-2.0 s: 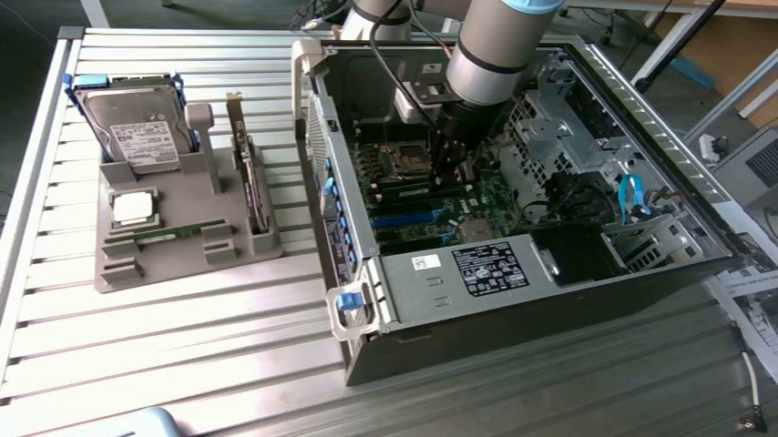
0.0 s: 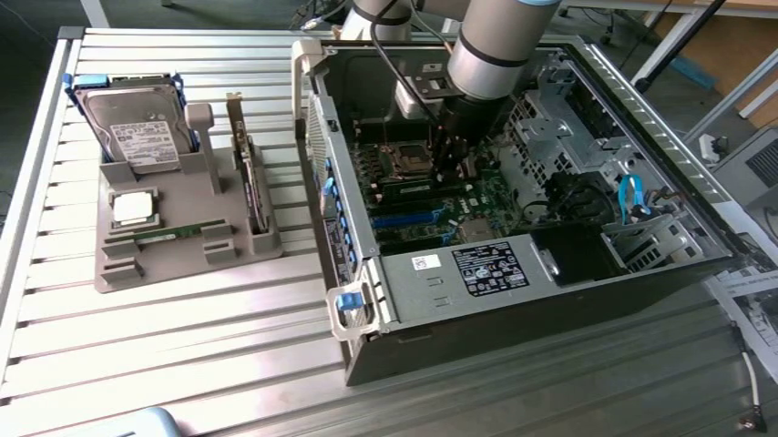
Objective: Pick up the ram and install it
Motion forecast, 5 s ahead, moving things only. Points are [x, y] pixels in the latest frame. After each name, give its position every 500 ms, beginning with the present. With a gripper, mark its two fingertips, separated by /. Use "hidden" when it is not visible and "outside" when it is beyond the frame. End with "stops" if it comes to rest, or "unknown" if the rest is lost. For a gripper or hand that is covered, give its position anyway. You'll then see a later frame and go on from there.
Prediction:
black robot gripper: [436, 182]/[435, 176] [436, 182]/[435, 176] [436, 183]/[435, 177] [436, 183]/[435, 177] [436, 183]/[435, 177] [436, 184]/[435, 178] [436, 185]/[435, 179] [438, 183]/[437, 177] [440, 180]/[439, 174] [442, 177]/[441, 171] [447, 169]/[445, 163]

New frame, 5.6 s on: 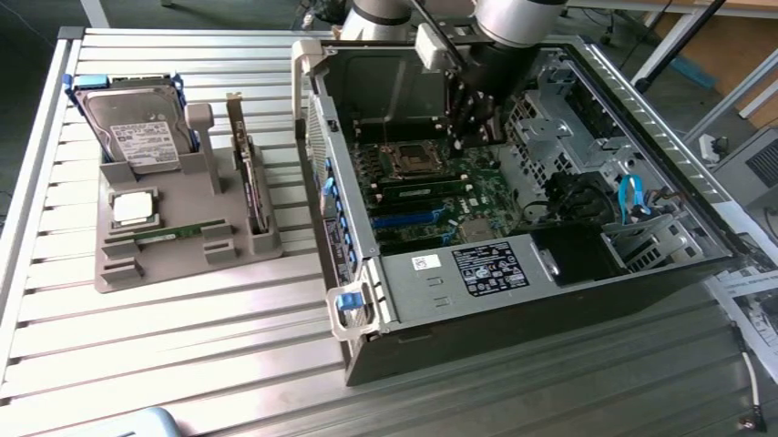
black robot gripper: [456, 154]/[453, 148] [471, 152]/[468, 146] [484, 151]/[481, 145] [496, 149]/[494, 143] [491, 153]/[488, 146] [486, 156]/[483, 150] [481, 159]/[478, 153] [476, 163]/[473, 157] [472, 169]/[470, 163] stops

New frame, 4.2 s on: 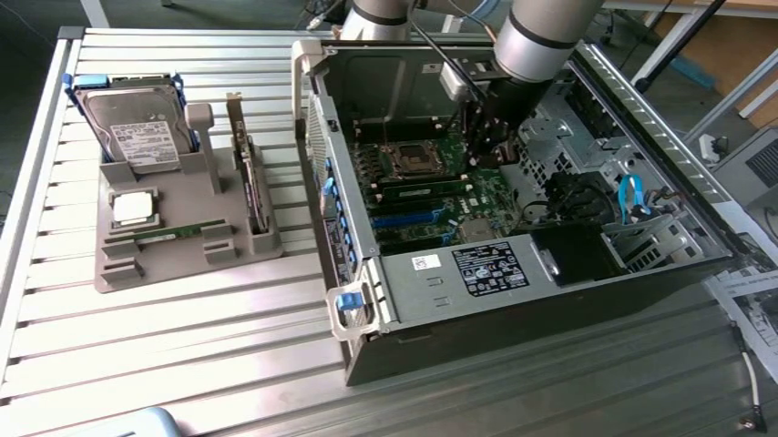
black robot gripper: [470, 171]/[468, 165] [470, 171]/[468, 165] [470, 172]/[468, 166] [470, 172]/[468, 166] [470, 172]/[468, 166] [465, 166]/[463, 160] [459, 160]/[457, 154] [442, 163]/[440, 157] [424, 166]/[422, 160] [410, 170]/[408, 164] [400, 175]/[399, 169]

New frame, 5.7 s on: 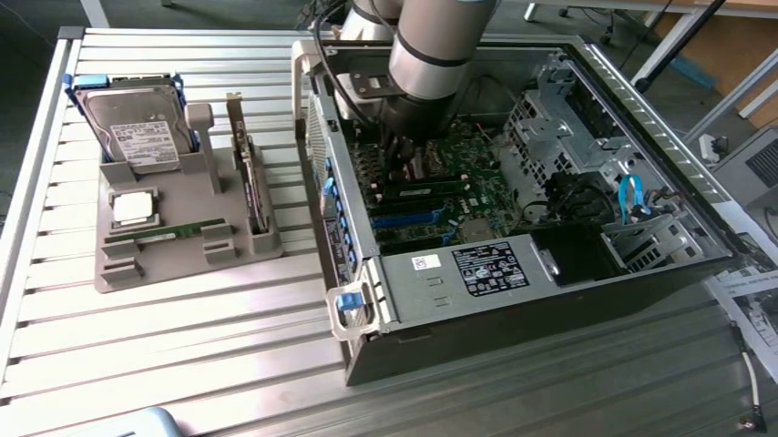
black robot gripper: [391, 182]/[390, 176] [391, 185]/[390, 179] [392, 185]/[391, 179] [393, 185]/[391, 178] [400, 177]/[398, 171] [408, 171]/[406, 165] [417, 167]/[416, 161] [428, 164]/[427, 158] [439, 161]/[437, 155] [449, 158]/[447, 152] [459, 156]/[457, 150]

